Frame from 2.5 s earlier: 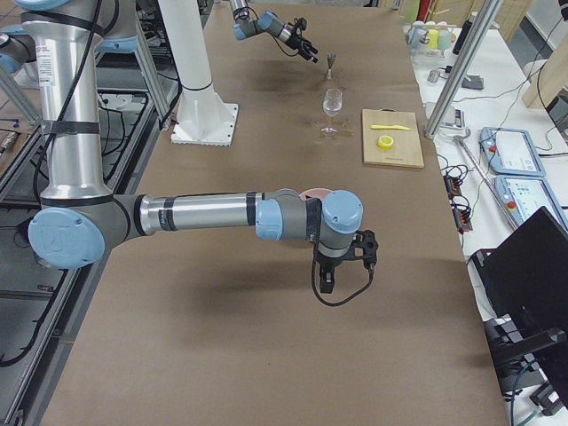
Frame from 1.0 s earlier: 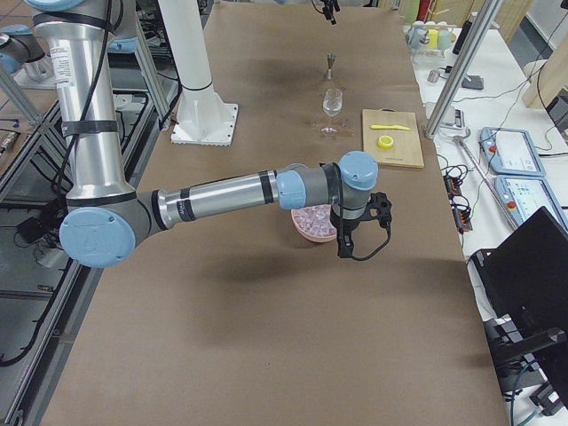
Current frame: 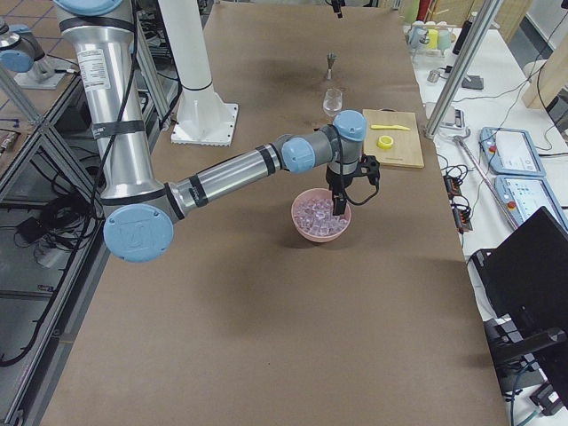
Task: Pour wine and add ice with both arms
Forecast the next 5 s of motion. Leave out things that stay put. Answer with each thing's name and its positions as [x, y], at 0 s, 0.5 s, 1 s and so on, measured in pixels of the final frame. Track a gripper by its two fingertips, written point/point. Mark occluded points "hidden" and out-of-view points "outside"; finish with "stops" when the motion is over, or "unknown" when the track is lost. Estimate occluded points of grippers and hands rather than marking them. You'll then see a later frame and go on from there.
clear ice cube: [320, 217] [320, 217] [320, 217] [320, 217] [320, 217] [320, 217] [320, 217] [322, 214] [329, 196] [333, 174] [328, 143]
robot's right gripper: [332, 192]/[336, 215] [323, 194]/[324, 216] [316, 196]/[324, 216] [315, 202]/[328, 220] [319, 203]/[331, 220] [316, 208]/[326, 224] [315, 210]/[322, 223] [316, 213]/[320, 219] [325, 198]/[329, 204] [334, 166]/[338, 172] [335, 124]/[336, 130]

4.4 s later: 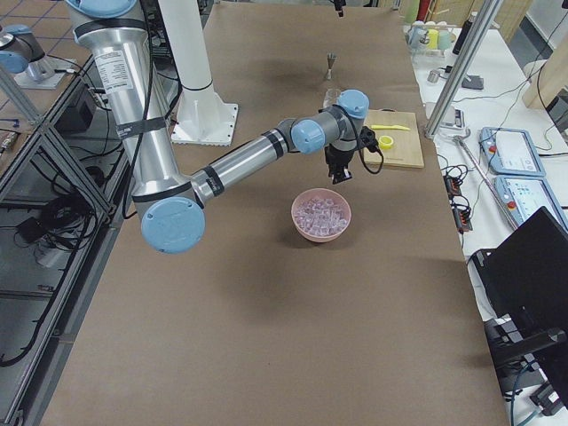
clear ice cube: [334, 182] [329, 151] [325, 120] [323, 96] [325, 91] [327, 90] [330, 90] hidden hidden hidden [332, 108]
robot's left gripper: [346, 9]/[343, 19] [348, 1]/[344, 13] outside/[344, 8] outside/[344, 7] outside/[345, 7] outside/[345, 7] outside/[345, 7] outside/[346, 7] outside/[345, 8] outside/[344, 8] outside/[341, 5]
robot's right gripper: [332, 177]/[335, 183] [335, 134]/[337, 140] [330, 100]/[331, 106] [322, 91]/[323, 97] [326, 86]/[327, 92] [329, 84]/[329, 90] [331, 85]/[331, 90] [332, 80]/[333, 93] [341, 74]/[342, 95] [359, 107]/[361, 131] [364, 176]/[374, 198]

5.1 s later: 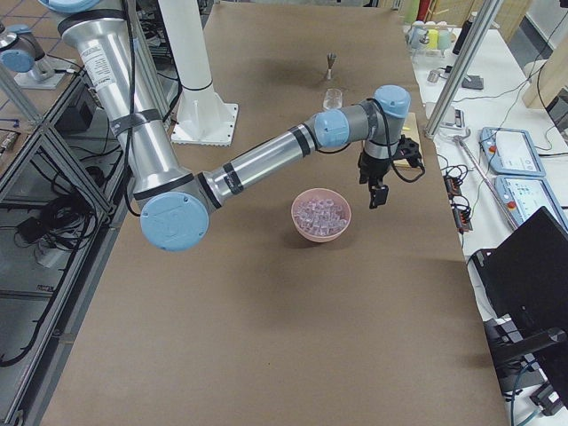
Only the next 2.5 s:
robot's left gripper: outside/[341, 5] outside/[331, 1] outside stops
robot's right gripper: [363, 183]/[372, 206] [339, 230]/[344, 256] [324, 257]/[325, 286] [320, 261]/[320, 291] stops

